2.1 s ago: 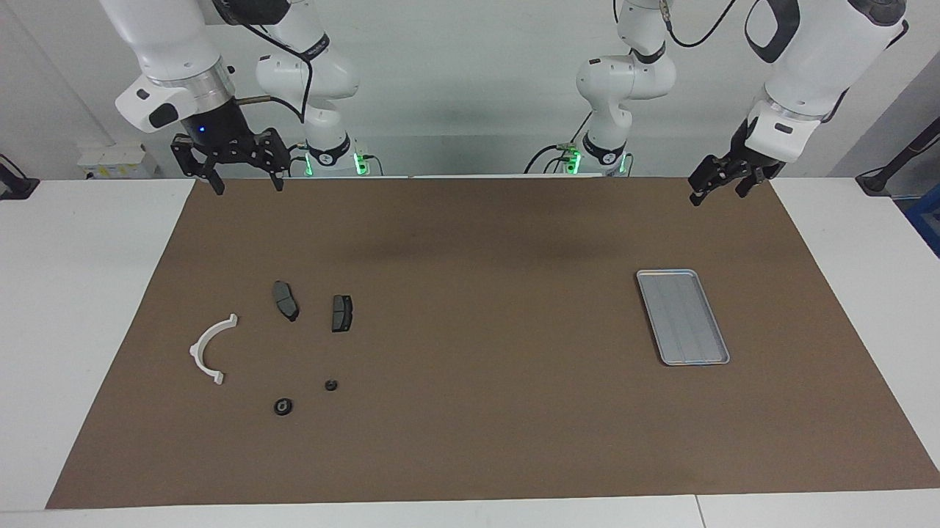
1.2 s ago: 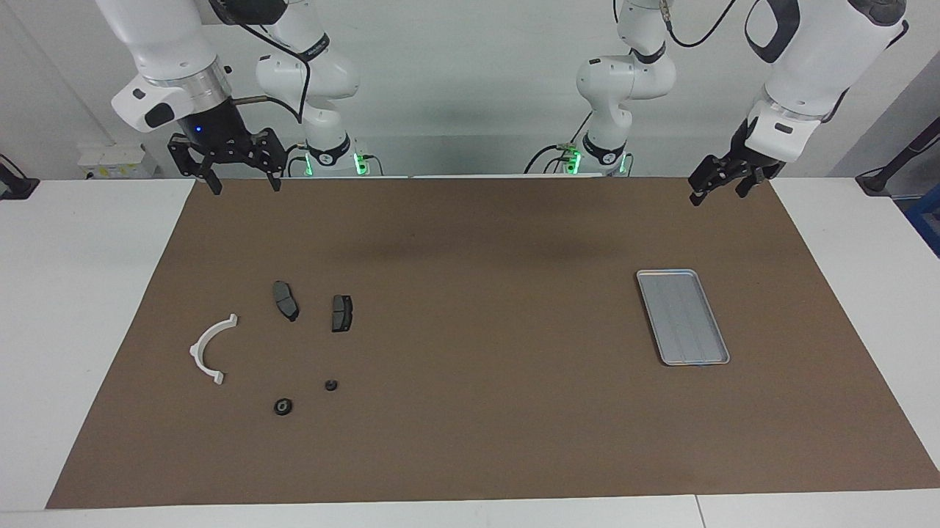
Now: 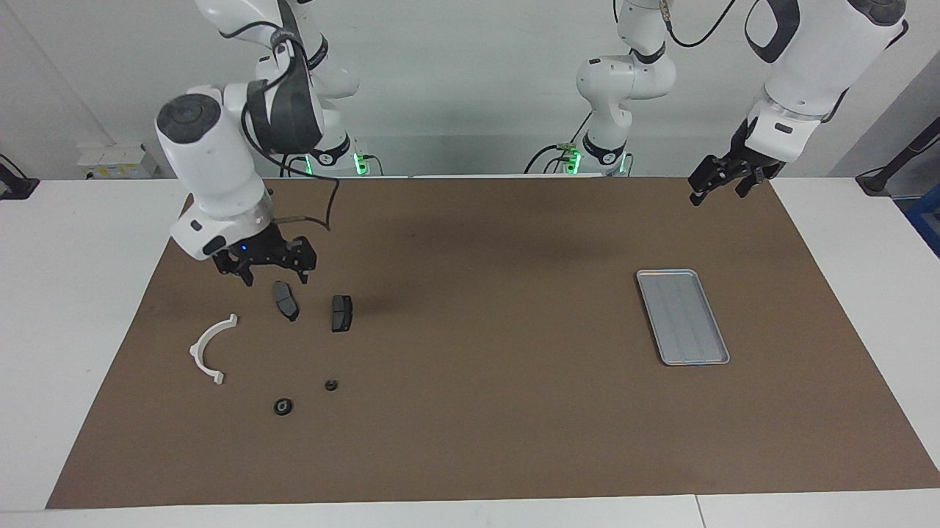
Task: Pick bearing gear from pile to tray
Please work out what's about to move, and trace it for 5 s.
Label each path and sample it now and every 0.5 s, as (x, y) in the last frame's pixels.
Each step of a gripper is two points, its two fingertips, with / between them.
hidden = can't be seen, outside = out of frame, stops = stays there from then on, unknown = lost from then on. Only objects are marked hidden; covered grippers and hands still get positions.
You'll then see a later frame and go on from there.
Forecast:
small black bearing gear: (332, 386) (332, 386) (332, 386) (332, 386) (332, 386) (332, 386) (339, 368) (353, 337) (437, 313) (526, 290) (536, 313)
robot's right gripper: (253, 283)/(304, 281) (297, 344)/(342, 346) (304, 373)/(346, 376) (307, 378)/(346, 380) (307, 381)/(346, 385) (320, 387)/(340, 390) (325, 388)/(336, 389) (340, 339)/(352, 340) (471, 272)/(482, 276) (525, 282)/(535, 286) (529, 314)/(538, 318)

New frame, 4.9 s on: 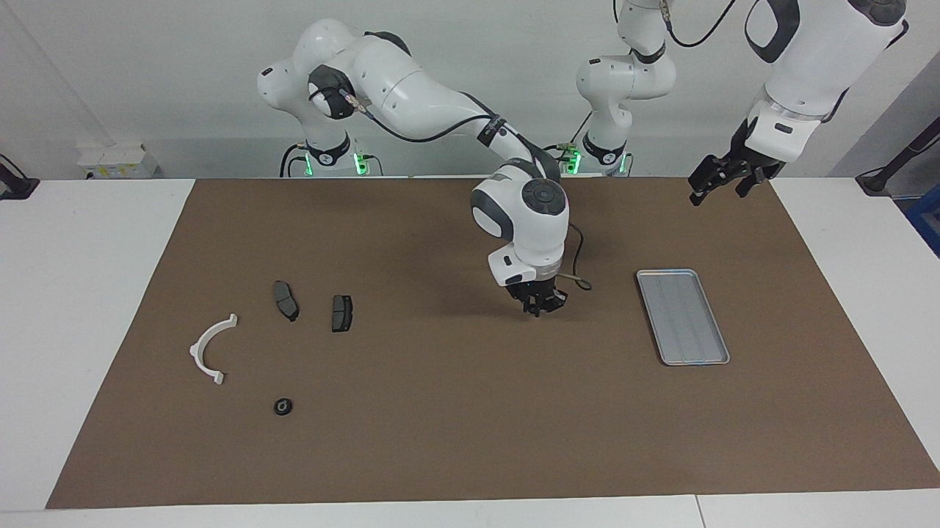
small black bearing gear: (536, 312) (533, 315) (533, 315) (533, 315) (533, 315) (533, 315) (533, 315) (533, 315) (533, 315) (532, 315) (599, 300)
robot's left gripper: (698, 201)/(740, 193) (698, 201)/(740, 193) (696, 201)/(739, 193) (657, 212)/(700, 204) (549, 288)/(588, 277) (529, 322)/(563, 307) (524, 322)/(548, 310) (519, 323)/(540, 313) (522, 324)/(542, 314) (530, 321)/(538, 317) (595, 302)/(604, 299)
robot's right gripper: (528, 311)/(537, 315) (529, 318)/(539, 321) (498, 307)/(535, 324) (396, 309)/(445, 315) (274, 355)/(327, 348) (259, 390)/(307, 385) (268, 403)/(314, 398) (262, 410)/(307, 405) (255, 414)/(298, 409) (262, 415)/(303, 411) (267, 416)/(296, 413)

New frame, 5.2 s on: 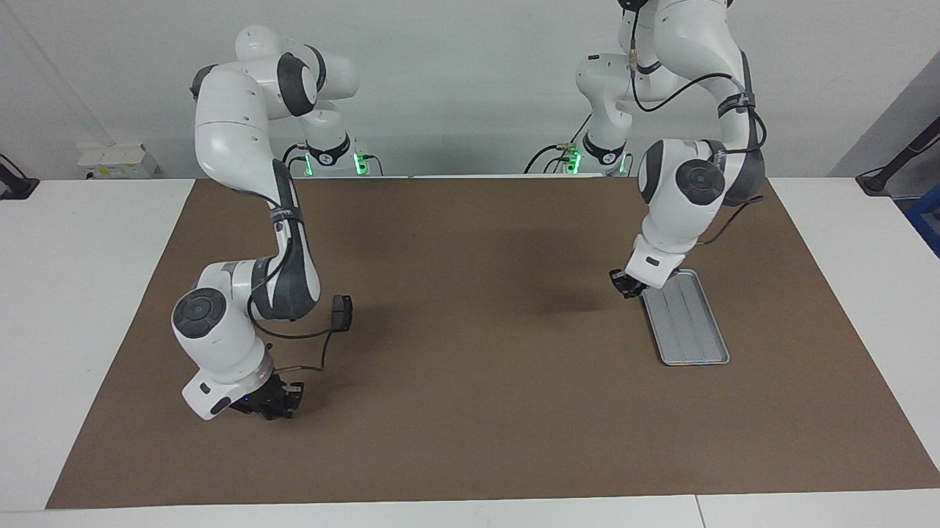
small black bearing gear: (627, 293) (667, 291) stops
larger black bearing gear: (280, 411) (280, 404) (283, 346) (370, 263) (474, 229) (517, 259) (524, 290) (524, 301) stops
robot's left gripper: (626, 296)/(636, 294) (672, 293)/(681, 293) (672, 293)/(681, 292) (668, 288)/(677, 287) (665, 286)/(674, 286) (658, 288)/(684, 285) (671, 290)/(703, 286) (655, 297)/(691, 290) (647, 301)/(683, 292) (571, 310)/(605, 297) (512, 317)/(542, 303)
robot's right gripper: (271, 416)/(289, 414) (272, 413)/(288, 412) (271, 356)/(288, 354) (359, 254)/(377, 254) (473, 221)/(489, 225) (503, 263)/(517, 267) (518, 297)/(531, 302) (517, 304)/(530, 308) (499, 298)/(535, 312) (440, 298)/(483, 311) (368, 308)/(413, 315)

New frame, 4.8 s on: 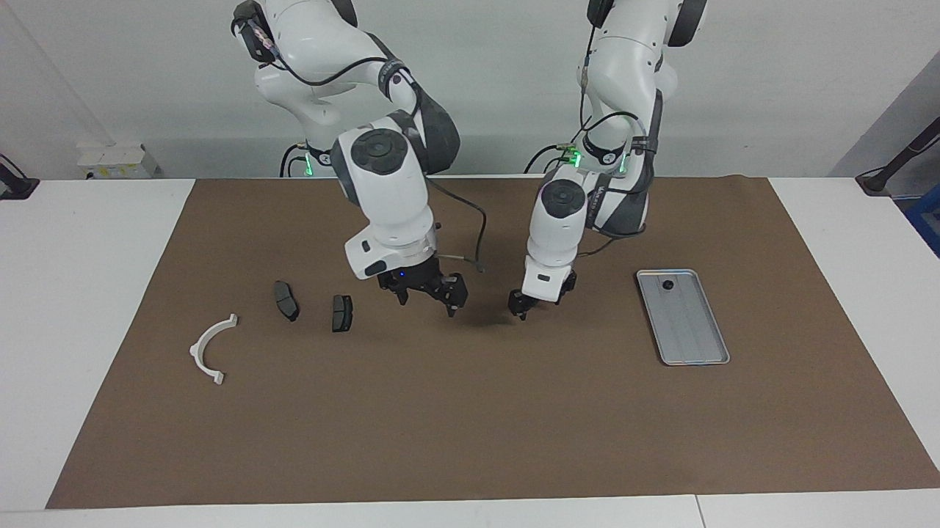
larger black bearing gear: (524, 301) (524, 301) (524, 301) (524, 301) (524, 301) (523, 303) (560, 315) (631, 325) (683, 324) stops
robot's left gripper: (524, 319)/(556, 304) (515, 317)/(545, 302) (511, 316)/(540, 302) (513, 315)/(537, 304) (515, 314)/(535, 304) (519, 311)/(530, 306) (549, 318)/(559, 313) (638, 333)/(649, 329) (690, 333)/(703, 330) (684, 334)/(696, 331) (678, 334)/(699, 330)
robot's right gripper: (407, 302)/(451, 313) (314, 312)/(363, 312) (253, 291)/(307, 281) (225, 232)/(282, 224) (220, 205)/(275, 198) (219, 206)/(274, 200) (219, 204)/(274, 201) (219, 204)/(274, 201) (217, 205)/(271, 202) (208, 207)/(264, 205) (207, 208)/(263, 206)

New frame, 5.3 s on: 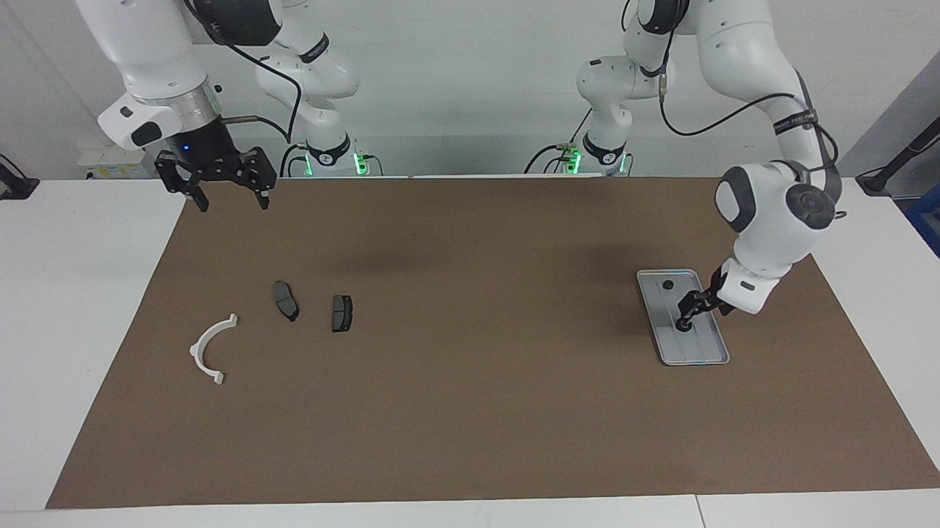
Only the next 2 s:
robot's left gripper: (688, 318)/(723, 311) (708, 232)/(751, 224) (701, 227)/(744, 220) stops

